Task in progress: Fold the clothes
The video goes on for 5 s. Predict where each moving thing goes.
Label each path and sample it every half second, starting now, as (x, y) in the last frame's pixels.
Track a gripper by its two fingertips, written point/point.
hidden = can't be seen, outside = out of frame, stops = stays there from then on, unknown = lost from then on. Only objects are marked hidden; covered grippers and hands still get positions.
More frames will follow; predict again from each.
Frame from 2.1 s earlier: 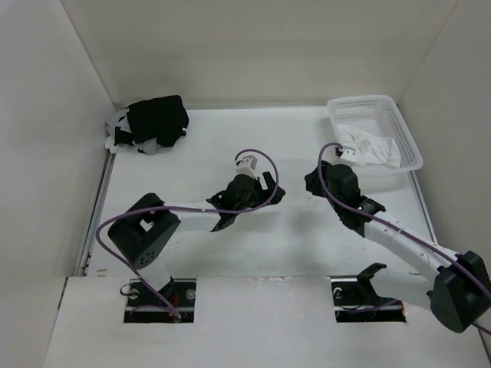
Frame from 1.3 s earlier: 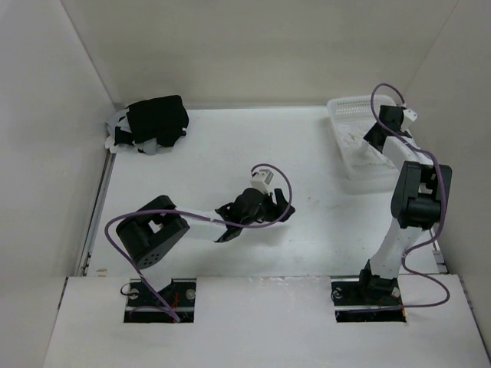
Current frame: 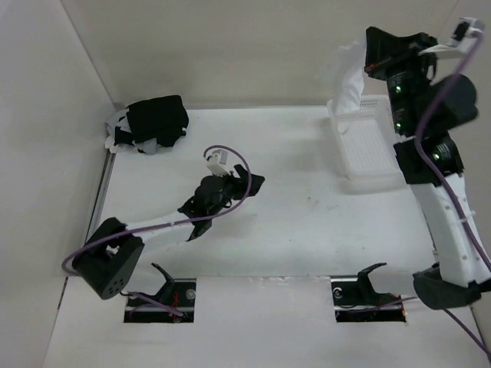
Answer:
white tank top: (347, 77) (304, 148) (267, 223) (272, 171) (254, 115) (235, 182) stops
robot's left gripper: (248, 179)/(262, 177) (186, 172)/(199, 163) (225, 212)/(235, 209) (244, 194)/(245, 194) (194, 103)/(198, 101) (187, 199)/(194, 191) (213, 175)/(222, 172) (228, 177)/(236, 177) (229, 177)/(233, 177) (222, 184)/(223, 184) (208, 213)/(211, 212)
robot's right gripper: (372, 25)/(372, 25) (278, 142)/(278, 142) (293, 189)/(293, 189) (287, 113)/(287, 113) (325, 88)/(325, 88) (294, 223)/(298, 223) (289, 201)/(295, 202) (282, 192)/(288, 193) (280, 193)/(286, 194) (279, 193)/(287, 194) (273, 167)/(282, 170)

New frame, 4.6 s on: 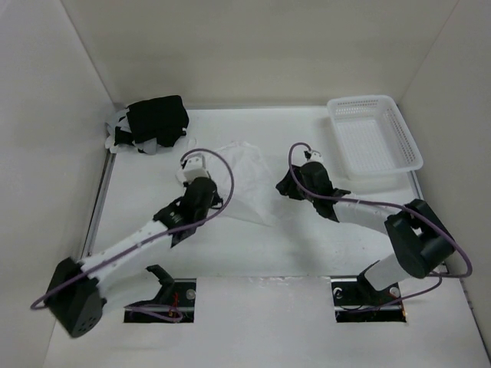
white tank top: (235, 182) (235, 184) (236, 186) (239, 185) (253, 180) (259, 177) (259, 178) (255, 180) (252, 183) (251, 182) (253, 179)
robot's left gripper: (213, 187)/(216, 186) (197, 229)/(208, 225) (199, 231)/(211, 226) (206, 220)/(210, 218) (202, 216)/(205, 214) (224, 221)/(232, 220) (225, 221)/(233, 218) (223, 218)/(225, 217) (214, 219)/(216, 218) (211, 219)/(213, 218) (212, 203)/(213, 202)
robot's right gripper: (277, 185)/(285, 187) (262, 159)/(271, 162) (265, 162)/(265, 162) (261, 163)/(269, 165) (272, 161)/(272, 161) (297, 155)/(301, 159) (289, 176)/(294, 179) (305, 198)/(313, 202) (306, 212)/(313, 215) (300, 218)/(303, 219) (308, 206)/(308, 206)

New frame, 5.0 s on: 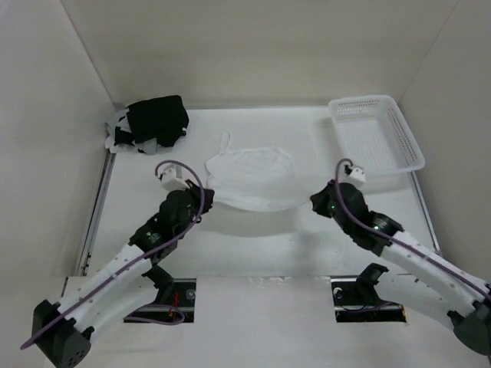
white tank top: (253, 179) (251, 178) (251, 156) (256, 105) (250, 182) (248, 200) (248, 182) (247, 172) (248, 168) stops
robot's left gripper: (211, 190)/(212, 189) (163, 126)/(164, 125) (191, 120)/(192, 119) (190, 90)/(191, 88) (198, 199)/(200, 198) (198, 220)/(199, 219) (199, 183)/(200, 182) (202, 141)/(203, 139) (198, 143)/(207, 133) (199, 186)/(206, 180) (200, 181)/(204, 178)
robot's right gripper: (312, 195)/(312, 195) (363, 127)/(363, 127) (304, 114)/(304, 114) (312, 65)/(312, 65) (297, 201)/(297, 201) (292, 240)/(292, 240) (301, 188)/(301, 188) (295, 146)/(295, 146) (292, 136)/(297, 140) (292, 183)/(297, 185) (290, 185)/(297, 187)

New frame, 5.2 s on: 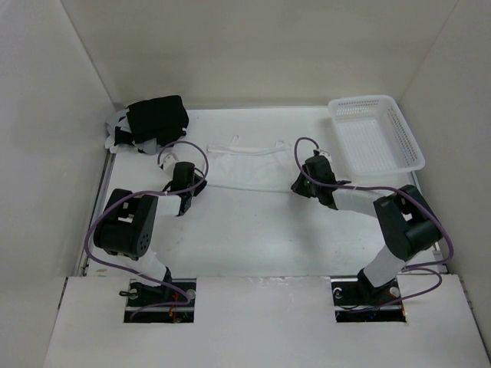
white tank top: (248, 168) (248, 168) (246, 173) (240, 190) (236, 205) (242, 213) (245, 198) (244, 199) (241, 206) stops
robot's left gripper: (201, 181)/(203, 179) (202, 182)/(204, 181) (203, 182)/(204, 181) (199, 174)/(200, 173) (169, 185)/(170, 184) (189, 194)/(191, 193) (195, 171)/(196, 170) (188, 198)/(189, 197) (182, 208)/(186, 204) (215, 194)/(222, 190) (247, 204)/(254, 202)
robot's right gripper: (293, 187)/(294, 187) (291, 189)/(299, 192) (292, 189)/(292, 189) (300, 186)/(300, 186) (308, 212)/(308, 212) (299, 192)/(299, 192) (297, 174)/(297, 174) (294, 209)/(294, 209) (287, 224)/(293, 225) (285, 200)/(285, 200) (285, 209)/(286, 209)

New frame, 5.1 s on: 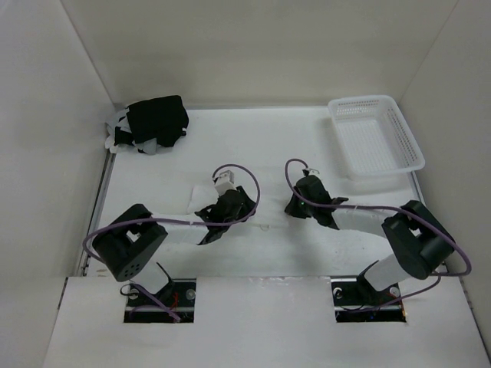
white tank top: (241, 208) (241, 208) (241, 208) (257, 212) (243, 210) (233, 209) (231, 209) (230, 209) (235, 203) (238, 176) (202, 121)
robot's left gripper: (248, 205)/(255, 203) (240, 198)/(247, 195) (223, 183)/(228, 180) (221, 185)/(227, 181) (195, 175)/(201, 170) (196, 184)/(202, 180) (215, 213)/(226, 206) (211, 228)/(222, 217) (220, 204)/(222, 203) (231, 134)/(232, 133) (131, 106)/(137, 96)
robot's right gripper: (286, 209)/(286, 209) (287, 210)/(294, 213) (277, 211)/(277, 211) (294, 207)/(294, 207) (228, 190)/(228, 190) (227, 205)/(227, 205) (259, 215)/(265, 215) (272, 209)/(278, 209) (272, 209)/(279, 209) stops

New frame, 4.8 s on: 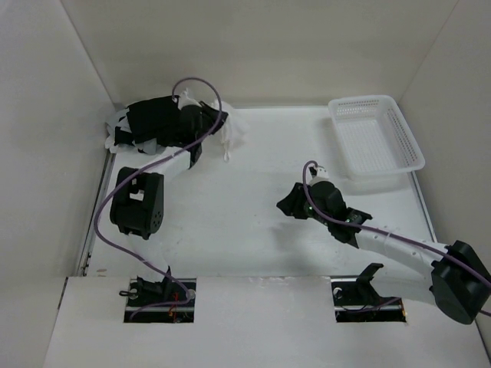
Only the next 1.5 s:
white tank top: (229, 126) (155, 113) (149, 113) (149, 113)
robot's left gripper: (225, 115)/(226, 114) (119, 130)/(124, 114) (171, 147)/(186, 128) (245, 185)/(270, 181)
robot's right gripper: (277, 204)/(284, 205) (273, 206)/(280, 206) (266, 210)/(282, 211) (275, 206)/(296, 207)

